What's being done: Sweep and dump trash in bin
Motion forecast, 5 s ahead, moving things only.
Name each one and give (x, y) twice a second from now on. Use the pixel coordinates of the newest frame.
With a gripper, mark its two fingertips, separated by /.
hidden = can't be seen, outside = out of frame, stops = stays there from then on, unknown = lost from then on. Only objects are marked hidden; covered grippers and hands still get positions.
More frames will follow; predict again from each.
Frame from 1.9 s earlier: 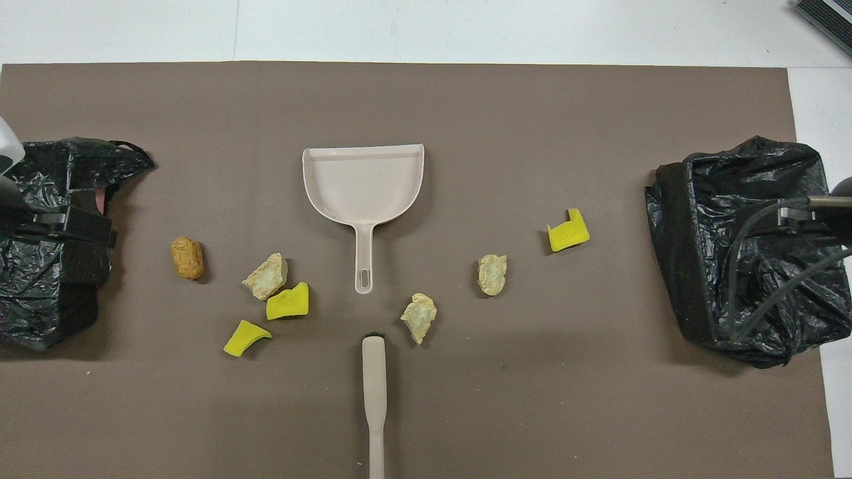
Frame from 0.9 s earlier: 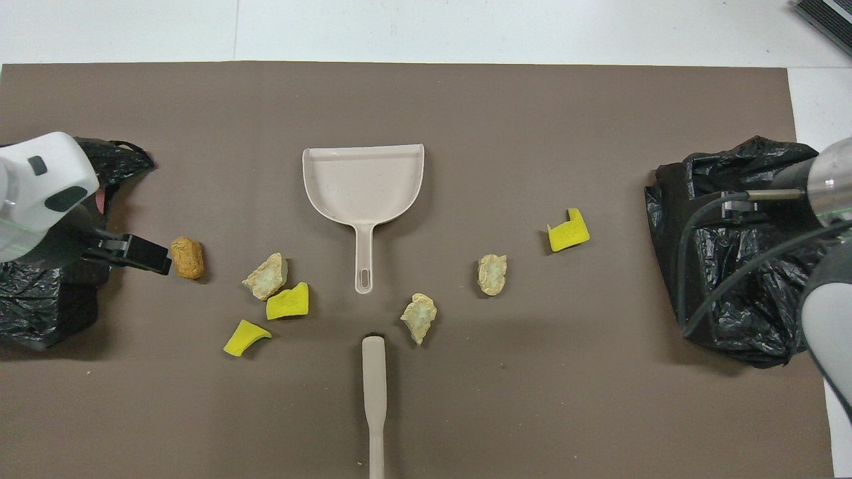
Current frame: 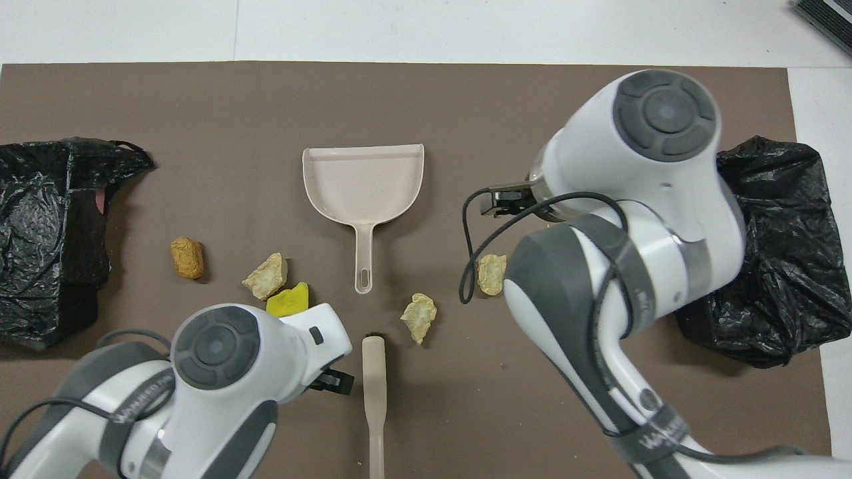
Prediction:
beige dustpan: (363, 197) (363, 197) (363, 197) (363, 197) (363, 197) (378, 183) (383, 181) (387, 182) (387, 182) (389, 168) (384, 175)
beige hand brush: (374, 410) (374, 410) (374, 410) (381, 410) (376, 407) (330, 383) (279, 344) (215, 309) (148, 291) (137, 293) (189, 294)
brown nugget: (188, 258) (188, 258) (188, 258) (188, 258) (188, 258) (188, 258) (188, 258) (188, 258) (188, 258) (188, 258) (223, 258)
yellow sponge piece: (289, 302) (289, 302) (289, 302) (289, 302) (289, 302) (289, 302) (284, 292) (258, 273) (229, 245) (224, 239) (247, 235)
robot's left gripper: (333, 379)/(280, 364) (400, 449)/(349, 440) (403, 459)/(366, 455) (387, 451)/(373, 450) (371, 434)/(356, 434) (334, 415)/(319, 414) (281, 382)/(265, 381) (225, 349)/(208, 350) (162, 326)/(146, 329) (139, 331)/(123, 334) (192, 329)/(177, 329)
robot's right gripper: (560, 207)/(500, 211) (461, 210)/(406, 214) (395, 239)/(344, 243) (382, 257)/(332, 262) (377, 266)/(356, 268) (397, 236)/(391, 237) (407, 236)/(402, 237) (418, 240)/(395, 247) (416, 239)/(393, 245) (418, 231)/(403, 236) (452, 205)/(440, 217)

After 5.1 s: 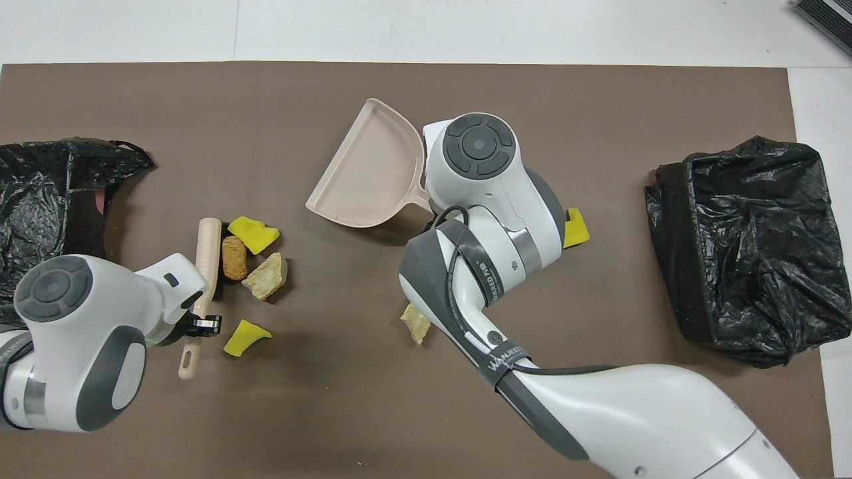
beige dustpan: (382, 178) (378, 222) (387, 234) (385, 238) (381, 245) stops
beige hand brush: (204, 294) (220, 290) (178, 320) (221, 368) (260, 377) (260, 308) (243, 294) (238, 292) (283, 289) (323, 292) (296, 299)
brown nugget: (233, 258) (258, 262) (258, 262) (258, 262) (259, 261) (263, 252) (268, 246) (271, 246) (309, 243) (367, 241) (377, 241)
pale bread chunk: (266, 275) (275, 283) (276, 283) (276, 283) (278, 281) (299, 260) (302, 255) (302, 255) (330, 264) (377, 279) (379, 277)
yellow sponge piece: (253, 234) (278, 232) (278, 232) (278, 232) (278, 231) (278, 222) (284, 212) (284, 212) (292, 208) (307, 201) (307, 201)
yellow sponge piece: (246, 338) (246, 338) (246, 338) (246, 338) hidden (279, 290) (272, 288) (267, 301) (273, 297) hidden (309, 321)
robot's left gripper: (204, 329)/(189, 329) (224, 326)/(209, 326) (197, 347)/(181, 353) (238, 389)/(223, 399) (295, 396)/(283, 407) (295, 327)/(283, 337) (263, 319)/(249, 327) (248, 328)/(233, 333) (293, 320)/(279, 322) (344, 321)/(330, 321) (311, 326)/(297, 331)
robot's right gripper: (452, 207)/(443, 220) (455, 213)/(454, 230) (462, 221)/(462, 237) (460, 224)/(461, 240) (455, 230)/(456, 246) stops

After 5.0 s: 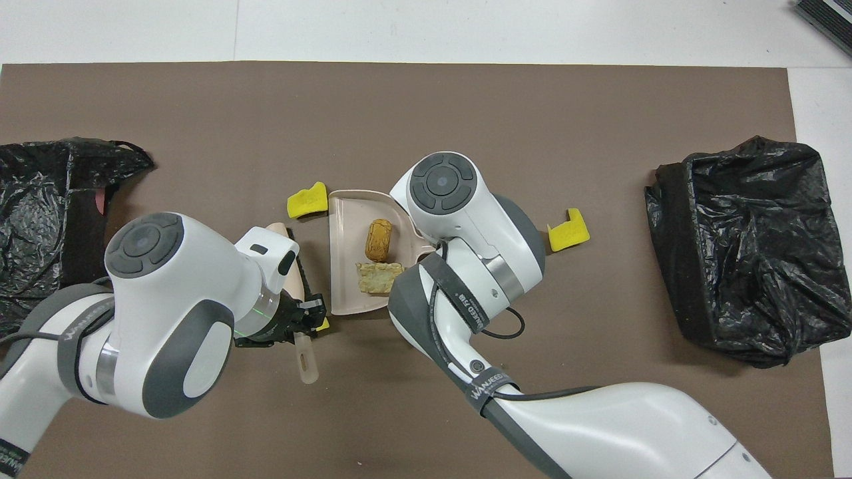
beige dustpan: (382, 250) (382, 251) (382, 254) (383, 255) (383, 255) (384, 255) (385, 255) (388, 253) (397, 246) (431, 225) (526, 210)
beige hand brush: (294, 299) (294, 345) (318, 358) (336, 305) (312, 286) (265, 252) (268, 247) (297, 279) (304, 285) (267, 269) (294, 296)
brown nugget: (378, 241) (378, 242) (378, 243) (379, 246) (390, 246) (390, 246) (392, 246) (401, 246) (417, 242) (454, 221) (553, 209)
pale bread chunk: (379, 277) (380, 277) (381, 279) (383, 282) (383, 282) (384, 282) (385, 282) (387, 283) (395, 283) (432, 264) (525, 252)
yellow sponge piece: (307, 201) (307, 201) (307, 201) (307, 201) (307, 201) (307, 201) (311, 203) (348, 222) (377, 221) (405, 197) (500, 178)
yellow sponge piece: (309, 321) (311, 317) (315, 310) (342, 251) (348, 243) (345, 243) (348, 244) (368, 252) (387, 257) (421, 235) (515, 219)
robot's left gripper: (311, 330)/(297, 336) (316, 400)/(303, 411) (352, 391)/(341, 402) (360, 325)/(348, 333) (324, 317)/(310, 320) (267, 285)/(253, 287) (268, 281)/(255, 279) (293, 319)/(280, 314) (303, 323)/(290, 319) (259, 302)/(246, 300) (302, 332)/(287, 332)
robot's right gripper: (456, 235)/(457, 251) (456, 236)/(457, 252) (457, 236)/(458, 252) (458, 235)/(460, 250) (458, 235)/(460, 250) (458, 235)/(460, 250) (460, 235)/(462, 251) (464, 238)/(465, 253) (473, 232)/(474, 247) (504, 206)/(505, 222) (614, 196)/(615, 214)

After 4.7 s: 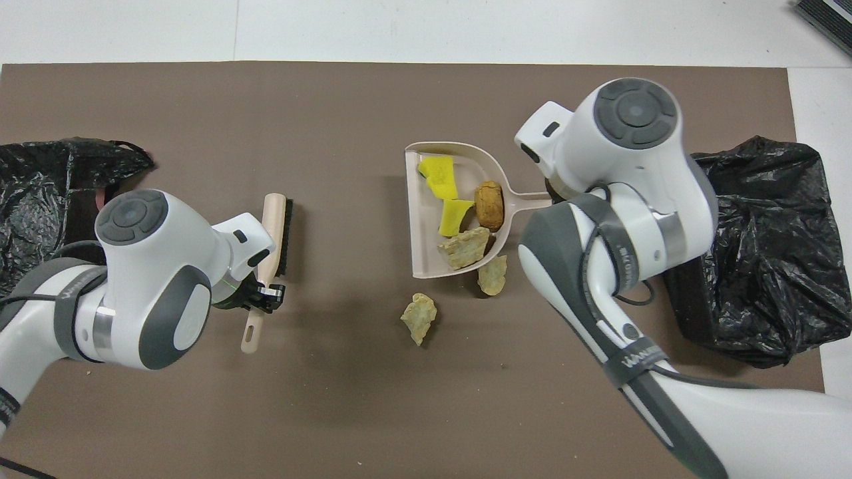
beige dustpan: (463, 208) (588, 212) (735, 233) (810, 248) (810, 251) (818, 249) (815, 242) (710, 186) (577, 133) (473, 117) (397, 149)
beige hand brush: (266, 269) (321, 323) (358, 374) (363, 382) stops
brown nugget: (490, 205) (615, 213) (763, 233) (839, 246) (821, 249) (774, 255) (732, 259) stops
pale bread chunk: (465, 247) (585, 257) (731, 277) (810, 292) (794, 296) (763, 308) (735, 319) stops
yellow sponge piece: (438, 177) (562, 178) (708, 195) (783, 213) (774, 214) (745, 212) (719, 210) hidden hidden (719, 210) (719, 210)
yellow sponge piece: (454, 217) (576, 222) (722, 241) (798, 257) (778, 262) (747, 273) (719, 283) stops
robot's left gripper: (268, 305)/(254, 304) (332, 360)/(317, 360) (373, 411)/(359, 413) (384, 411)/(355, 416) (352, 341)/(302, 354) (282, 278)/(232, 287) (198, 249)/(144, 255) (145, 226)/(82, 232) (120, 224)/(52, 225) (120, 232)/(52, 231) (115, 236)/(46, 235)
robot's right gripper: (552, 192)/(553, 210) (692, 204)/(693, 223) outside outside outside outside outside (833, 209)/(821, 231) (639, 198)/(620, 209) (494, 189)/(475, 191) (399, 219)/(382, 219)

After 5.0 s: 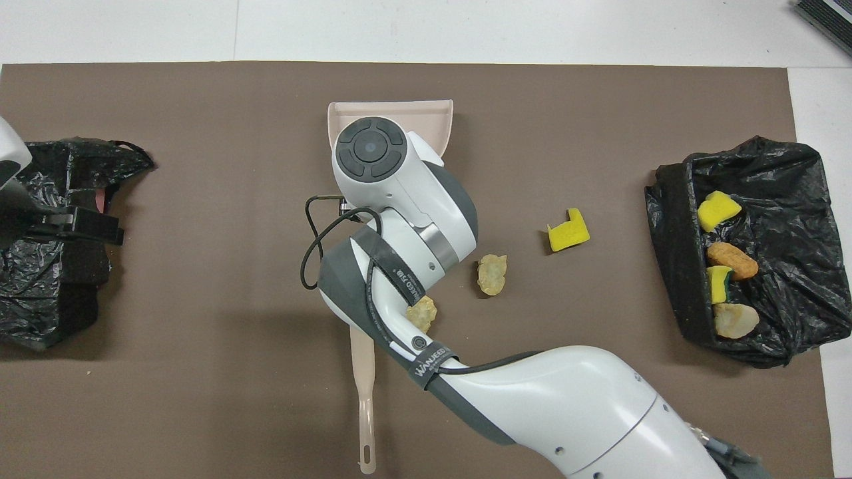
beige dustpan: (391, 152) (374, 162) (364, 169) (365, 172) (365, 172) (365, 172) (365, 172) (368, 171) (367, 167) (335, 150) (308, 184)
beige hand brush: (363, 382) (363, 382) (363, 382) (363, 382) (363, 382) (363, 382) (363, 382) (365, 385) (394, 385) (494, 353) (617, 283)
robot's left gripper: (114, 236)/(45, 235) (111, 247)/(41, 246) (114, 251)/(43, 249) (123, 247)/(53, 245) (207, 211)/(146, 203) (302, 205)/(246, 197) (371, 220)/(321, 213) (376, 229)/(341, 225) (362, 226)/(346, 224) (309, 207)/(293, 200) (241, 235)/(229, 222)
robot's right gripper: (396, 221)/(379, 220) (371, 229)/(354, 229) (373, 234)/(351, 233) (384, 259)/(344, 257) (391, 370)/(338, 372) (400, 420)/(355, 422) (391, 429)/(351, 430) (377, 434)/(362, 435) (395, 440)/(380, 439) (502, 413)/(486, 412) (642, 332)/(626, 334)

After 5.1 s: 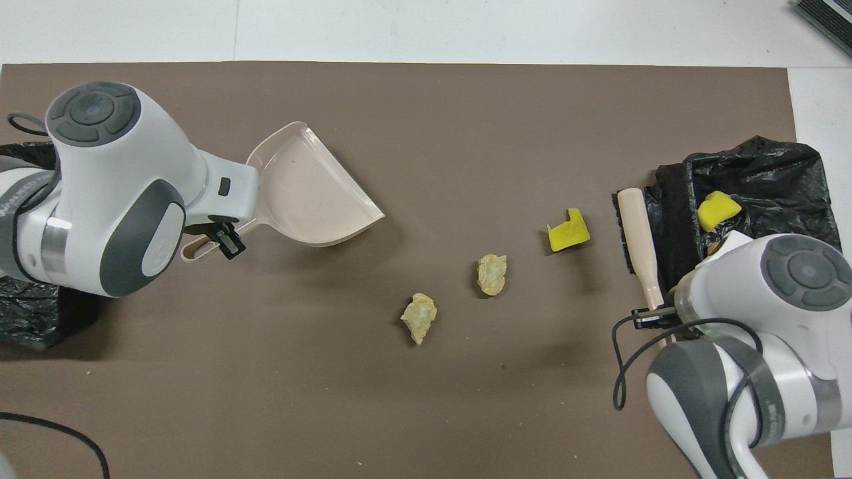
beige dustpan: (302, 194) (298, 259) (324, 307) (351, 317) (380, 309) (369, 273) (318, 223) (246, 188) (142, 196) (36, 228) (5, 247)
beige hand brush: (644, 266) (628, 269) (558, 286) (493, 310) (436, 333) (456, 345) (424, 381) (403, 398) (406, 404) stops
pale croissant-shaped piece: (419, 317) (419, 317) (419, 317) (416, 323) (406, 338) (393, 302) (346, 254) (273, 224) (170, 236) (56, 270) (5, 285)
pale oval bread piece: (493, 274) (493, 274) (484, 276) (448, 287) (390, 304) (373, 269) (324, 219) (251, 184) (152, 191) (41, 221) (1, 239)
yellow sponge piece: (568, 232) (568, 232) (512, 243) (438, 258) (372, 279) (356, 245) (307, 194) (237, 156) (143, 161) (37, 188) (1, 202)
robot's left gripper: (234, 242)/(223, 228) (217, 286)/(212, 268) (239, 337)/(236, 319) (285, 357)/(279, 340) (311, 343)/(306, 326) (296, 306)/(291, 290) (238, 254)/(234, 237) (154, 218)/(151, 200) (39, 219)/(38, 200) outside outside
robot's right gripper: (666, 321)/(650, 323) (653, 309)/(639, 312) (588, 325)/(575, 329) (501, 366)/(488, 370) (465, 385)/(451, 391) (472, 397)/(457, 397) (436, 439)/(420, 439) (412, 453)/(398, 454) (424, 445)/(387, 446) (495, 342)/(444, 331) (594, 270)/(541, 258)

